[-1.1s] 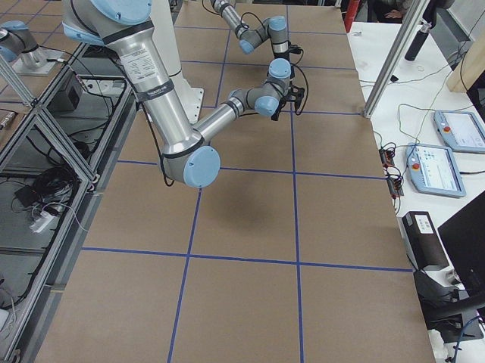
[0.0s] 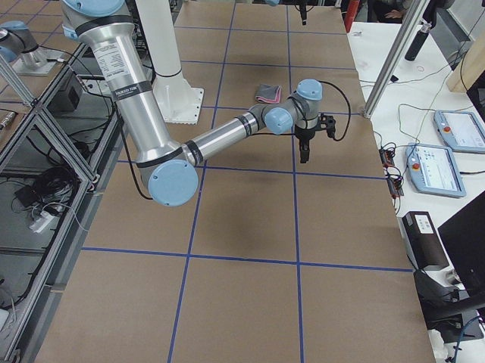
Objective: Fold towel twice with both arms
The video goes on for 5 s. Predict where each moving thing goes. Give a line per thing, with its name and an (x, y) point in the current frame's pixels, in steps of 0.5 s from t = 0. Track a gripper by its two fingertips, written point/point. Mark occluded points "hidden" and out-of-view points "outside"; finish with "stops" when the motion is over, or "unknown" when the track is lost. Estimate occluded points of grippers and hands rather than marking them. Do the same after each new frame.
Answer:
robot's left gripper: (300, 18)/(302, 25) outside/(293, 5) outside/(285, 0) outside/(277, 4) outside outside outside stops
robot's right gripper: (301, 143)/(302, 160) (305, 168)/(311, 187) (300, 185)/(307, 208) (284, 205)/(289, 229) (278, 214)/(283, 239) (272, 219)/(276, 245) (269, 217)/(272, 244) (263, 223)/(266, 250) stops

